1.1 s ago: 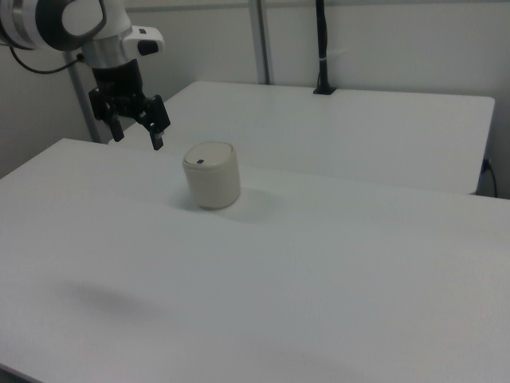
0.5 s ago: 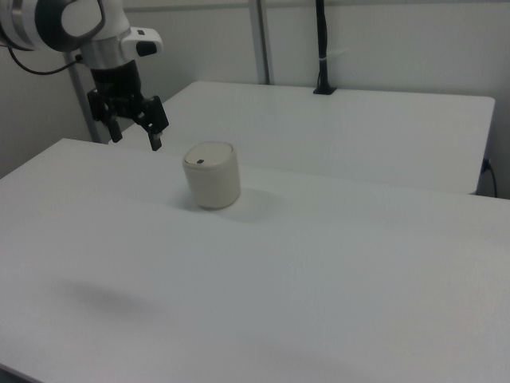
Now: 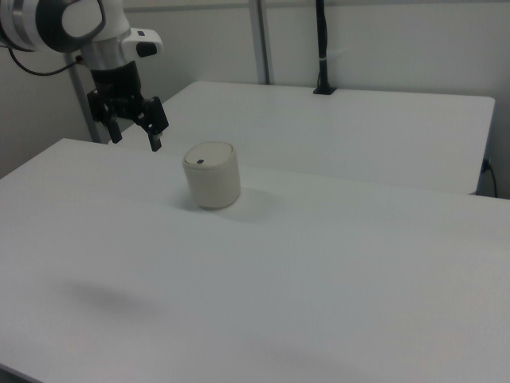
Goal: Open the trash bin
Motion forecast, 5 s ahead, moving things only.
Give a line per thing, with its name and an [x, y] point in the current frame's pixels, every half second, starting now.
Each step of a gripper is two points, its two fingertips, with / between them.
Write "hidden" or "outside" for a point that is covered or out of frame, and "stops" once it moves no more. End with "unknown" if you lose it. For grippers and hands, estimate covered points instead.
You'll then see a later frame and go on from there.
gripper: [157, 149]/[121, 142] [161, 151]/[121, 148] [176, 158]/[153, 158] [181, 144]/[180, 144] [189, 149]/[189, 149] [200, 153]/[200, 153] [203, 157]/[203, 157] [204, 158]/[203, 158] [207, 149]/[207, 149] [197, 125]/[195, 124] [164, 137]/[148, 125]

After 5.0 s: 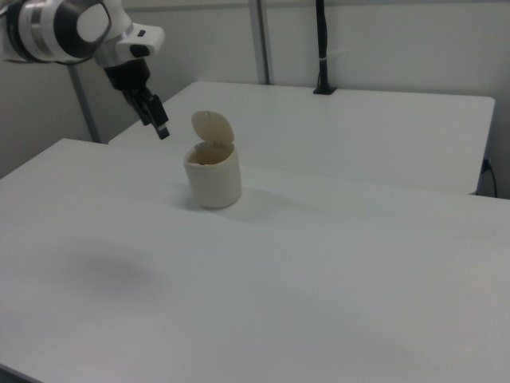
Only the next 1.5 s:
gripper: [166, 136]/[151, 124] [154, 143]/[124, 134] [166, 146]/[131, 140] [166, 147]/[131, 141]

